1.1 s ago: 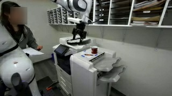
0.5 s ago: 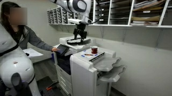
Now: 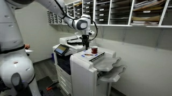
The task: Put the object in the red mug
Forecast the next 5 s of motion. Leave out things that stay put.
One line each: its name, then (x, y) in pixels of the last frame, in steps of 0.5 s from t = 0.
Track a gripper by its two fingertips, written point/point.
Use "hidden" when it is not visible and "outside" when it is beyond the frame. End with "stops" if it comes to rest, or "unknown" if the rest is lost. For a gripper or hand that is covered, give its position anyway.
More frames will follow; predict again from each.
orange and black pen: (89, 55) (89, 55) (89, 55) (89, 55) (89, 55) (89, 55) (89, 55) (89, 54) (90, 51) (92, 46) (94, 42)
gripper: (87, 50)/(84, 46) (90, 52)/(89, 49) (90, 53)/(92, 50) (90, 54)/(92, 51) (90, 54)/(91, 51) (89, 55)/(90, 52) (89, 56)/(90, 54) (90, 56)/(90, 55) (91, 50)/(91, 50) (93, 46)/(93, 46) (96, 41)/(95, 41)

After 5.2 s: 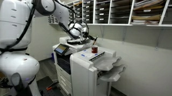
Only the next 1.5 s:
orange and black pen: (95, 41) (95, 43) (95, 46) (95, 48)
gripper: (96, 40)/(95, 40) (98, 42)/(97, 41) (97, 42)/(96, 42) (93, 40)/(92, 38)

